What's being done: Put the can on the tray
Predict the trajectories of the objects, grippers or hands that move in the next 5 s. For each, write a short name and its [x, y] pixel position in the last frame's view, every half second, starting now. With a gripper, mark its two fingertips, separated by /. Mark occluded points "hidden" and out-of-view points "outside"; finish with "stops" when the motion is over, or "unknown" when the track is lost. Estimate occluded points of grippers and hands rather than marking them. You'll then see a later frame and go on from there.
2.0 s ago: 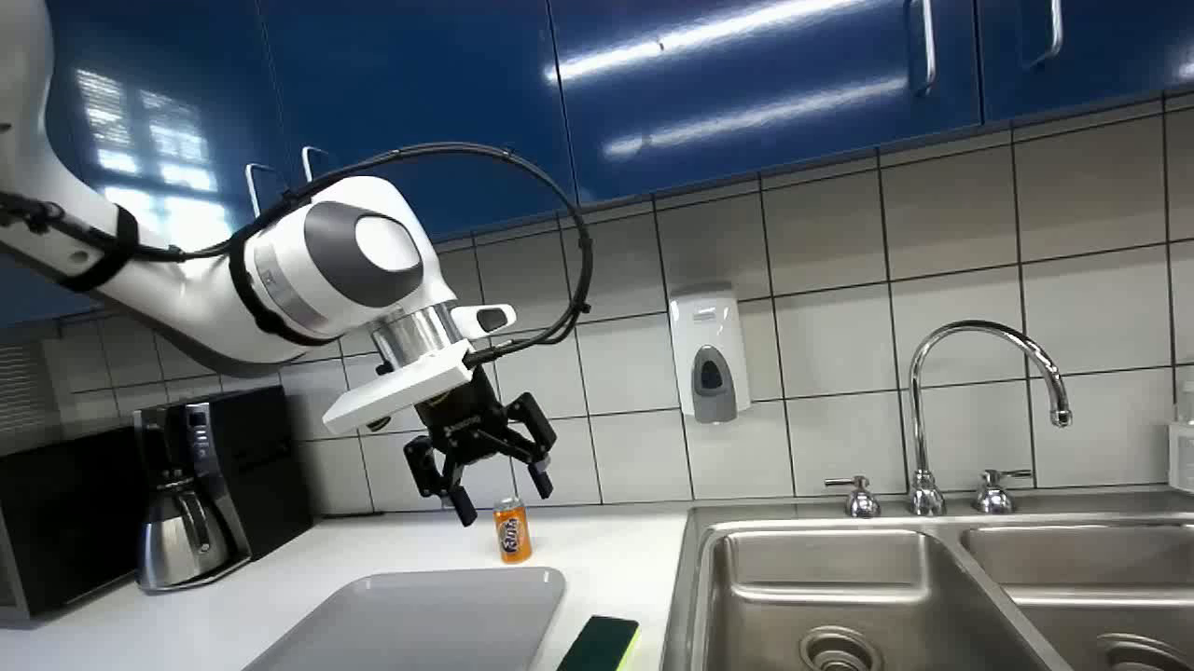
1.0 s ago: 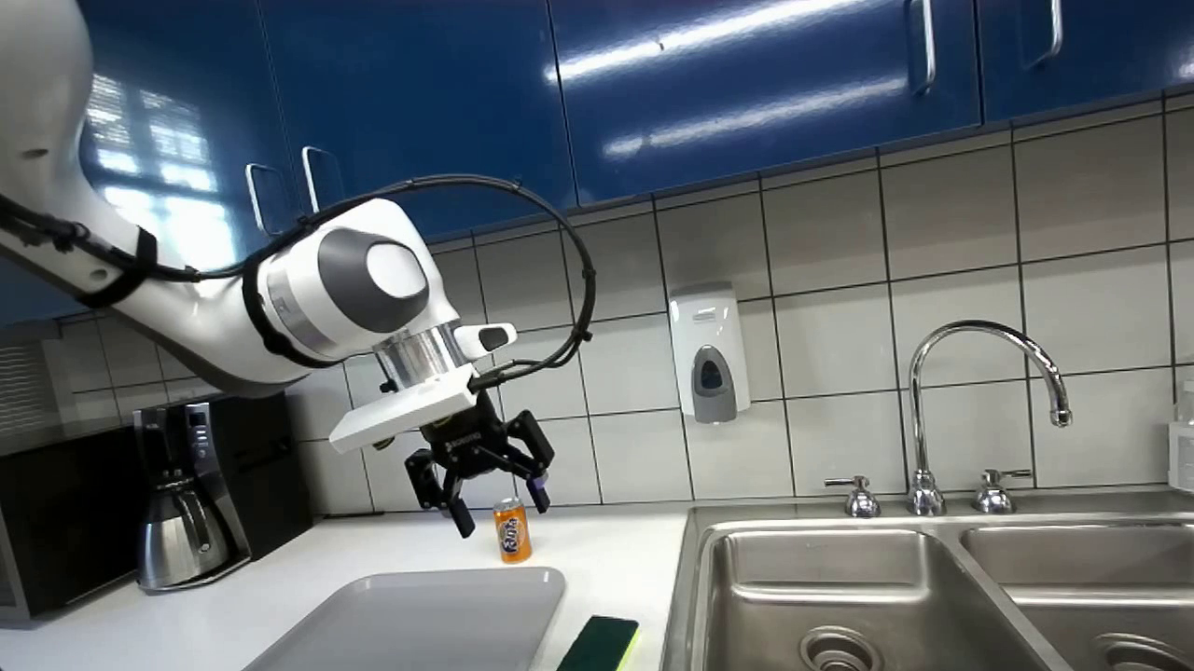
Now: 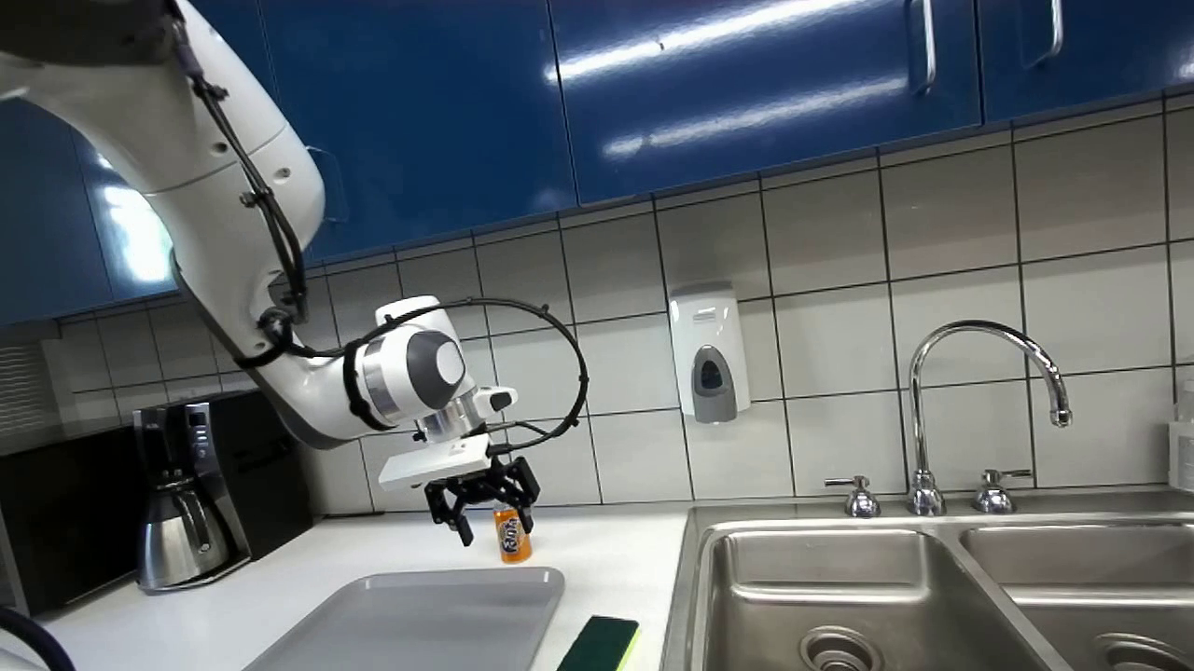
gripper: [527, 529]/[471, 544] [529, 515]/[479, 526] [524, 499]/[477, 507] [525, 495]/[480, 503] [530, 500]/[487, 508] [538, 511]/[495, 519] [538, 523]/[495, 530] [536, 526]/[493, 533] stops

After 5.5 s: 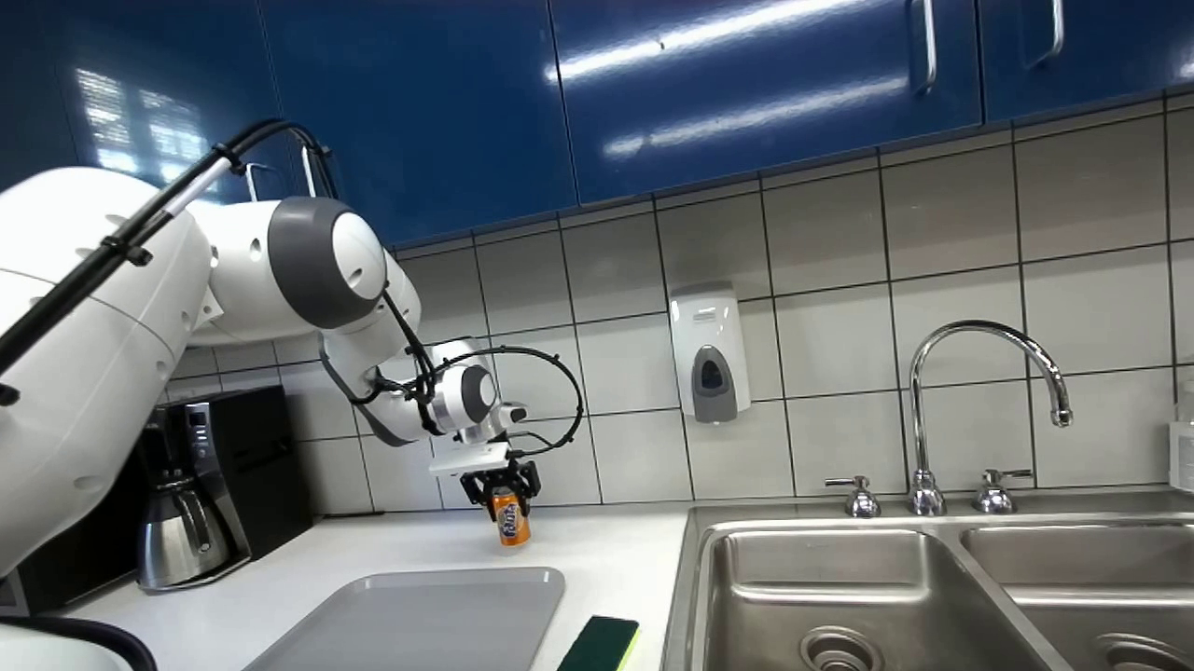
orange Fanta can: [511, 516] [502, 531] [494, 546] [487, 559] [485, 567] [483, 575] stops
gripper: [527, 515]/[498, 520] [522, 511]/[492, 516] [512, 531]/[480, 536] [505, 559]/[471, 564] [503, 581]/[467, 586] [509, 574]/[457, 583] [504, 553]/[453, 560] [514, 514]/[465, 525] [496, 531]/[445, 541] [462, 565]/[407, 570] [460, 568]/[405, 572]

